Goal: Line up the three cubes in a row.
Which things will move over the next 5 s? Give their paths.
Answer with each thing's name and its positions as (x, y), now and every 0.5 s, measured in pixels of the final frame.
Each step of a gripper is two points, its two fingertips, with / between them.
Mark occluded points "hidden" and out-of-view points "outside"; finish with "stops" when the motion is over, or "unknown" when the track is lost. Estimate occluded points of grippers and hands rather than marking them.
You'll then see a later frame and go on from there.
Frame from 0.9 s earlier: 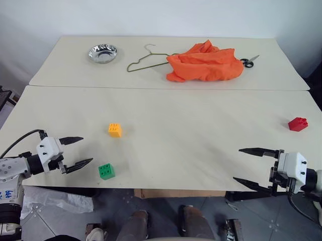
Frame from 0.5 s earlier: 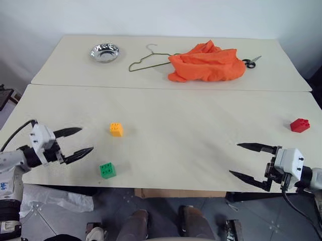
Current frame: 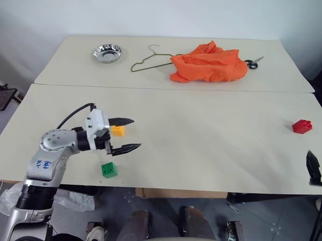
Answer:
red cube: (302, 127) (301, 125) (299, 124) (299, 123) (261, 121) (217, 133) (200, 146) (205, 148) stops
left gripper: (134, 121)/(141, 144) (140, 121)/(147, 144) (144, 122)/(150, 146) (146, 122)/(151, 148) (143, 123)/(149, 148) (138, 127)/(144, 151) (133, 130)/(140, 154) (128, 128)/(136, 152) (106, 133)/(116, 155) (53, 169)/(68, 183) (98, 160)/(107, 182)
right gripper: (321, 148)/(309, 151) (316, 115)/(293, 117) (309, 111)/(287, 110) (304, 120)/(291, 122) (264, 117)/(257, 125) (218, 127)/(216, 138) (200, 139)/(201, 151) (206, 137)/(207, 152) (210, 124)/(213, 152) (212, 146)/(216, 179) (217, 147)/(221, 178)

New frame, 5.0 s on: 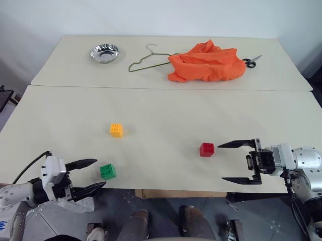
green cube: (108, 172) (108, 169) (142, 159) (176, 149) (180, 148) (177, 148) (176, 149) (178, 149) stops
yellow cube: (116, 131) (117, 131) (117, 130) (118, 129) (119, 129) (116, 130) (115, 131) (117, 130) (119, 129) (122, 128) (137, 141)
left gripper: (98, 160)/(107, 182) (107, 163)/(115, 174) (142, 153)/(147, 164) (177, 143)/(180, 155) (182, 142)/(183, 155) (165, 123)/(166, 144) (79, 127)/(94, 143) (79, 135)/(100, 145) (103, 125)/(125, 129) (116, 122)/(129, 125) (138, 134)/(140, 142)
right gripper: (217, 147)/(221, 178) (225, 147)/(226, 177) (230, 151)/(229, 181) (235, 156)/(232, 185) (235, 153)/(230, 182) (227, 145)/(222, 173) (213, 132)/(207, 160) (212, 132)/(207, 159) (213, 135)/(209, 163) (215, 136)/(210, 163) (223, 136)/(217, 163)

